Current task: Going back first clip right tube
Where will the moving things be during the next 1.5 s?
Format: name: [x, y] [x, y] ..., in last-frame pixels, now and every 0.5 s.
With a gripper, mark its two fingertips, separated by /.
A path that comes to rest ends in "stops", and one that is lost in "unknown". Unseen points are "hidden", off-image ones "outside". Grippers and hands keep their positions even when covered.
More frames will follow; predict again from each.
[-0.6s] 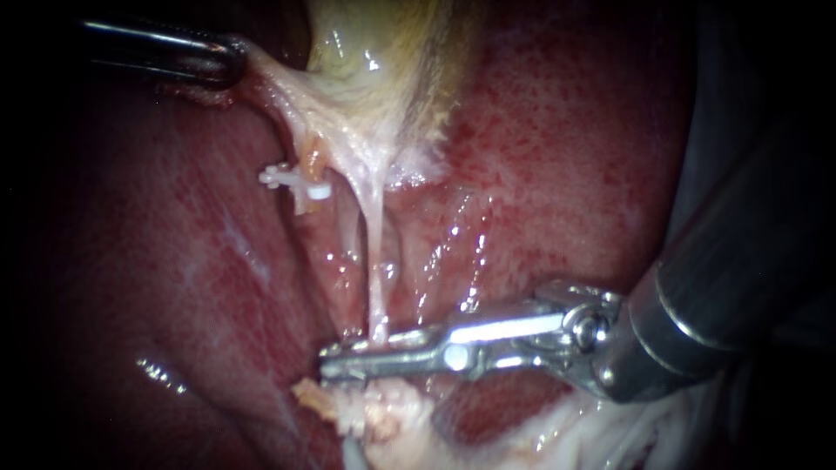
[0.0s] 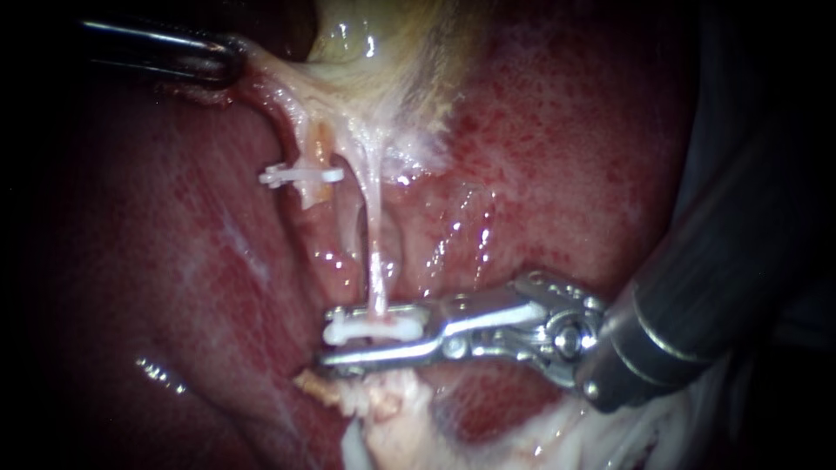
white surgical clip: [375, 326] [387, 312] stops
right gripper: [328, 315]/[321, 360] [362, 290]/[345, 354] [408, 262]/[404, 335] [445, 239]/[451, 320]

